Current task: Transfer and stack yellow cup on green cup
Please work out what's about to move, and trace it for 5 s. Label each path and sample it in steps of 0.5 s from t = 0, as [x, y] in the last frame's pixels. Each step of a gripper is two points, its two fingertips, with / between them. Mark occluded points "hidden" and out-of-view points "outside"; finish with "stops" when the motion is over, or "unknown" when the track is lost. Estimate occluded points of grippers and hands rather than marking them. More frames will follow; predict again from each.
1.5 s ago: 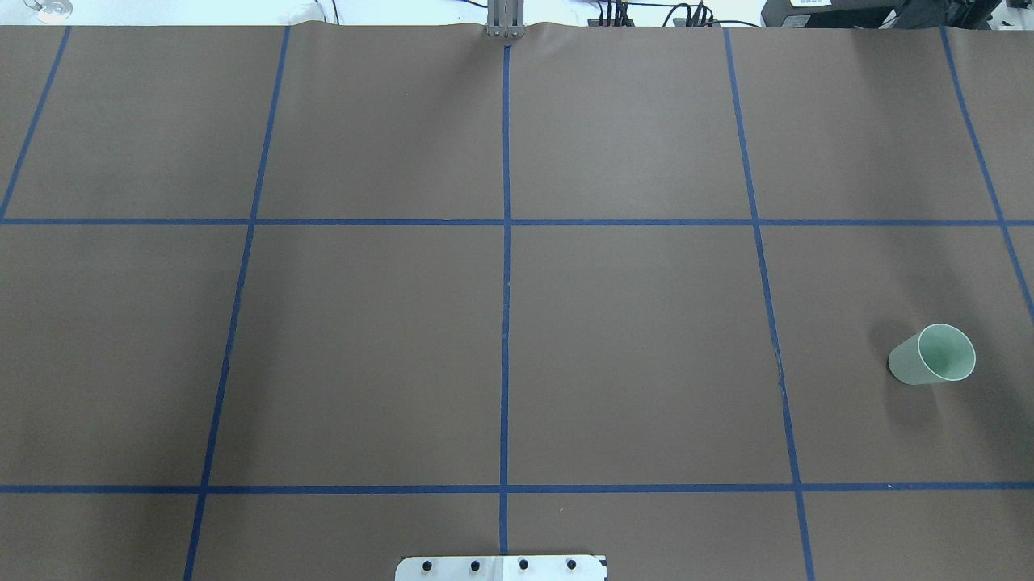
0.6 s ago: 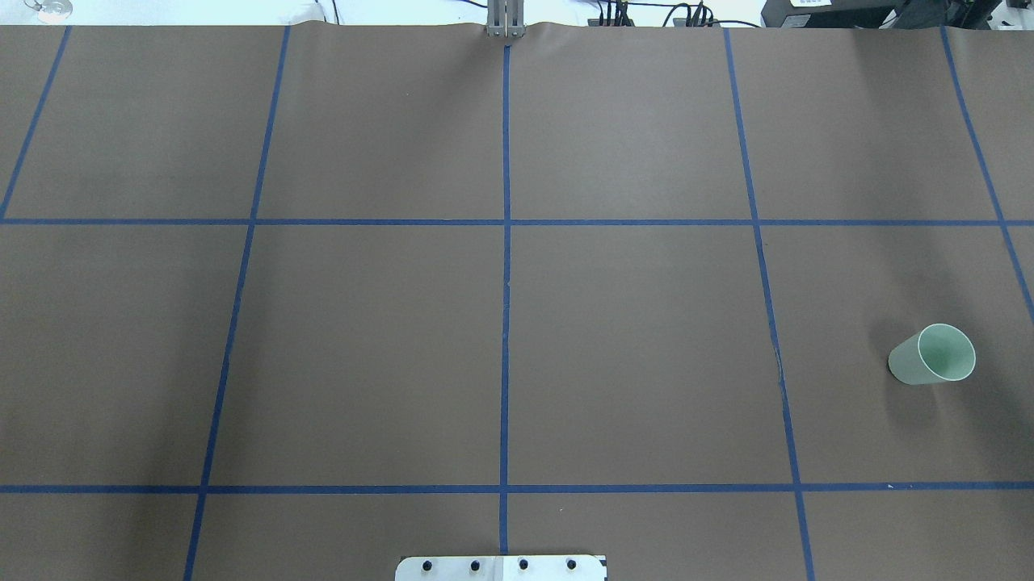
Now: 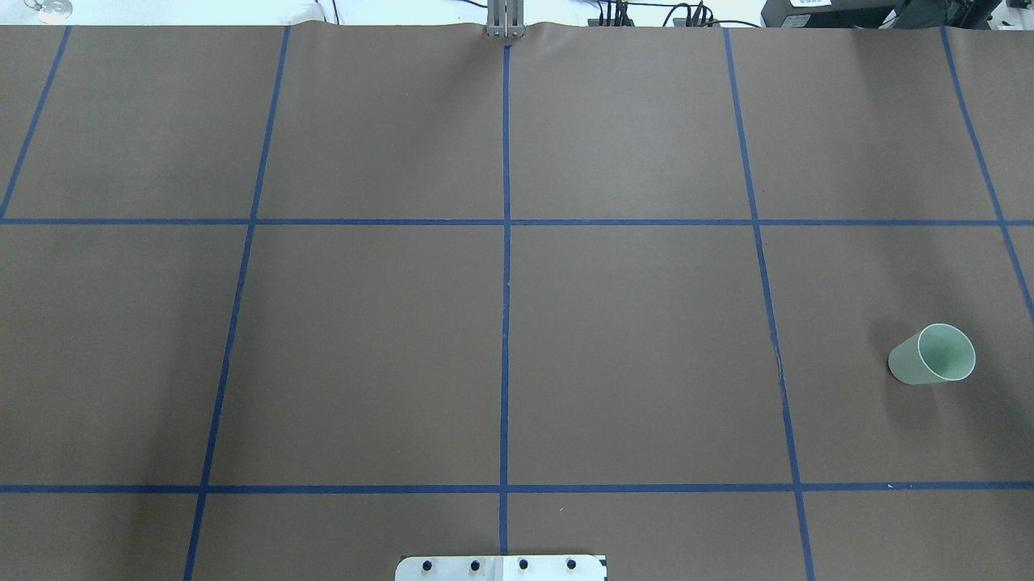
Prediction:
robot's right gripper: outside outside outside outside outside outside outside outside [1026, 176]/outside [1010, 182]/outside [996, 185]/outside

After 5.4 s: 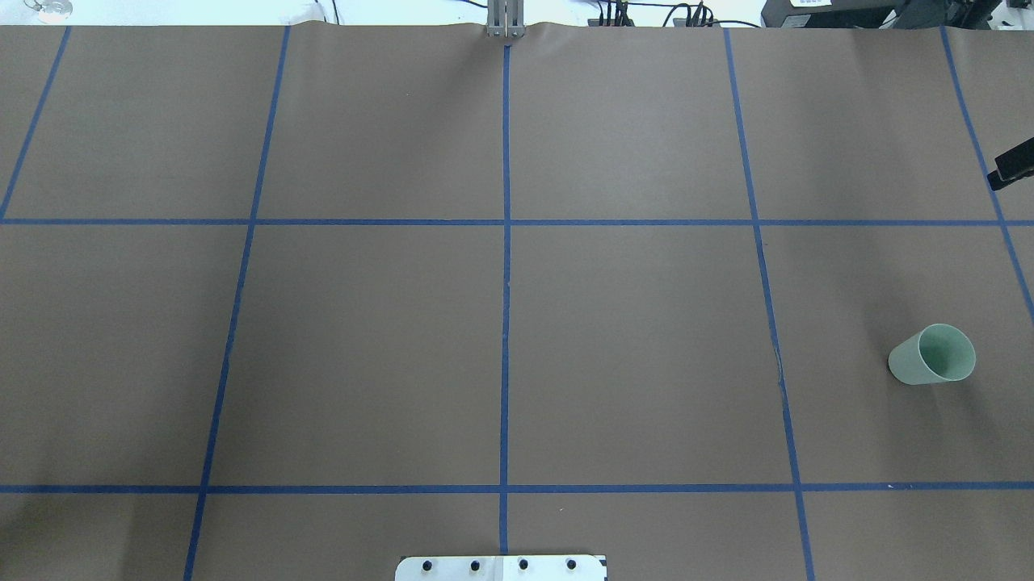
robot's left gripper: outside outside outside outside outside outside outside outside outside [37, 185]/[81, 157] [212, 124]/[259, 109]
robot's right gripper: [992, 185]/outside [990, 183]/outside [989, 181]/outside [991, 183]/outside [991, 186]/outside [989, 188]/outside [988, 189]/outside [984, 188]/outside [973, 181]/outside [954, 175]/[1013, 159] [943, 175]/[999, 160]

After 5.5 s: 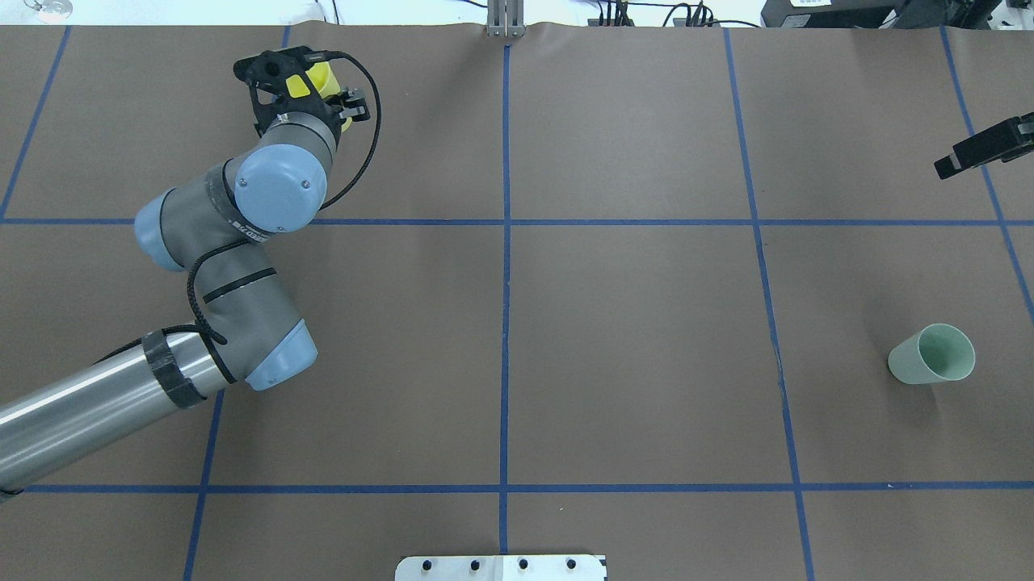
yellow cup: [323, 97] [416, 104] [519, 138] [588, 167] [624, 183] [634, 190] [642, 191] [650, 189] stops
robot's left gripper: [329, 99]/[374, 96] [400, 110]/[444, 122] [511, 135]/[554, 155] [574, 171]/[617, 194] [603, 178]/[645, 207] [612, 185]/[653, 216] [617, 188]/[657, 219] [628, 185]/[670, 216] [632, 184]/[674, 216] [633, 178]/[676, 210] [634, 177]/[677, 208]
robot's right gripper: [939, 171]/[994, 156] [936, 166]/[990, 150] [866, 132]/[920, 120] [762, 106]/[819, 106] [708, 108]/[767, 115] [688, 129]/[747, 134] [677, 150]/[735, 154] [666, 167]/[724, 174] [666, 178]/[716, 185] [670, 183]/[710, 189] [675, 190]/[696, 193]

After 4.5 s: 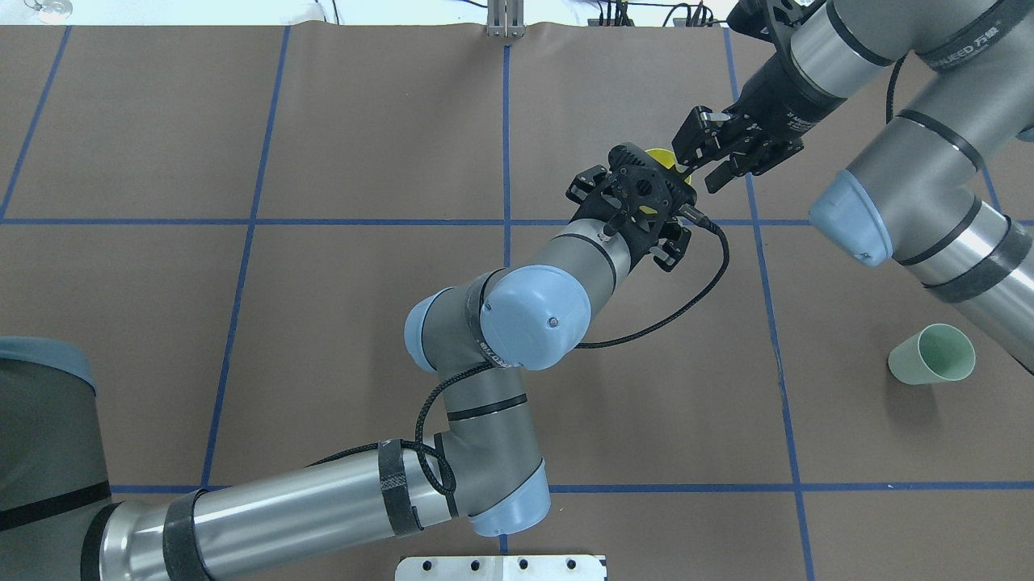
yellow cup: [653, 186] [653, 184] [653, 185] [651, 192] [682, 159] [786, 157] [890, 226] [957, 292] [977, 320] [974, 324] [972, 328]
robot's left gripper: [633, 178]/[676, 209] [634, 177]/[677, 208] [636, 177]/[679, 208] [635, 182]/[689, 220] [630, 182]/[690, 225] [599, 156]/[658, 197] [484, 112]/[539, 144] [385, 94]/[439, 114] [336, 96]/[390, 114] stops
robot's right gripper: [671, 184]/[709, 189] [674, 190]/[695, 193] [674, 195]/[689, 197] [676, 195]/[682, 196] [703, 168]/[706, 168] [810, 152]/[813, 153] [912, 226]/[915, 227] [997, 297]/[1000, 297] [1010, 318]/[1013, 318] [1003, 322]/[1006, 322] [1001, 325]/[1004, 325]

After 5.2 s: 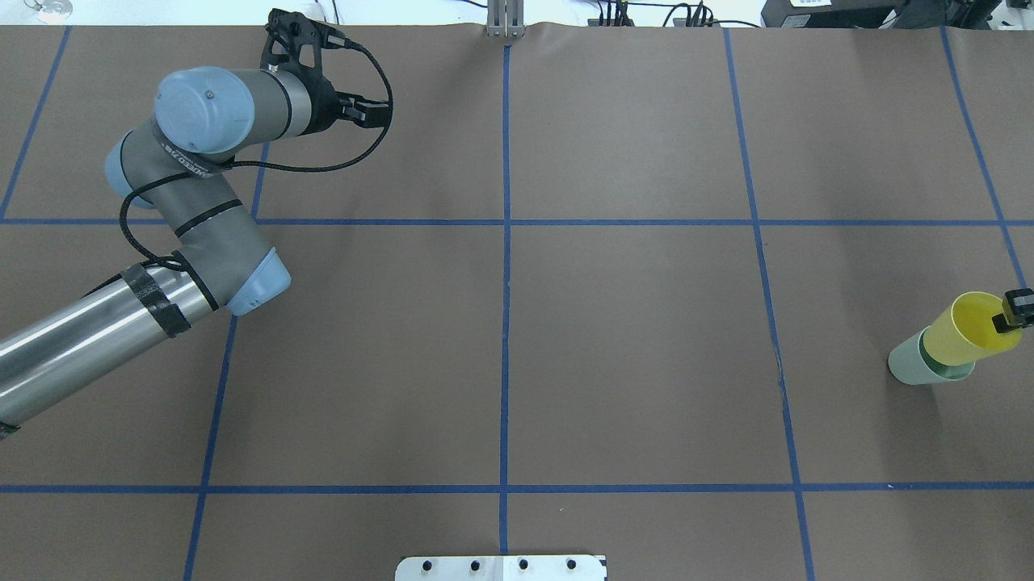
yellow cup: [971, 329] [969, 331] [967, 334] [944, 352] stops
robot's left gripper: [329, 97]/[383, 115] [329, 96]/[382, 115] [328, 95]/[381, 113] [327, 94]/[381, 112] [319, 94]/[372, 112] [215, 102]/[269, 116] [86, 110]/[148, 118] outside/[24, 117] outside outside outside
robot's right gripper: [1000, 327]/[1003, 327] [999, 329]/[1002, 328] [999, 331]/[1002, 330] [992, 333]/[1008, 332] [971, 326]/[1029, 321] [954, 269]/[1019, 264] [981, 199]/outside [998, 160]/outside [1006, 140]/outside outside outside

